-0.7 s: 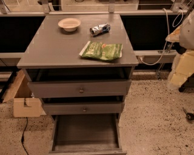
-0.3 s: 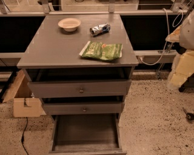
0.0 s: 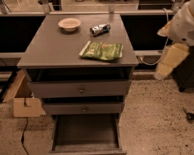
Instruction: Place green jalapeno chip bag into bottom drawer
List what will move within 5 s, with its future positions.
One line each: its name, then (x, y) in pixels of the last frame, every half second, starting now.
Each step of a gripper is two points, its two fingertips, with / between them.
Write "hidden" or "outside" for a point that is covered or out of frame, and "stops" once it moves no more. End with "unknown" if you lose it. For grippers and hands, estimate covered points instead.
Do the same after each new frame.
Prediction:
green jalapeno chip bag: (102, 51) (102, 51) (102, 51) (102, 51) (102, 51) (108, 53) (123, 55) (135, 57) (136, 58) (126, 84) (112, 115)
robot gripper: (158, 77)/(158, 69) (135, 63)/(135, 57) (120, 59)/(121, 52) (109, 60)/(111, 50) (98, 60)/(101, 49) (107, 60)/(109, 54) (121, 61)/(122, 56) (132, 62)/(133, 57) (132, 63)/(134, 58) (123, 89)/(125, 84) (110, 118)/(111, 115)

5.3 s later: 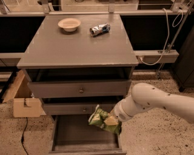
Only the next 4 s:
green jalapeno chip bag: (105, 120) (106, 121) (109, 123) (107, 131) (105, 138) (103, 143) (102, 144) (100, 143) (96, 142)
robot gripper: (103, 124)/(105, 120) (104, 124)/(105, 121) (107, 126)/(108, 123) (105, 133)/(106, 130) (103, 140)/(104, 137) (102, 144)/(103, 141) (100, 145)/(101, 143) (97, 147)/(99, 142) (99, 146)/(100, 141)

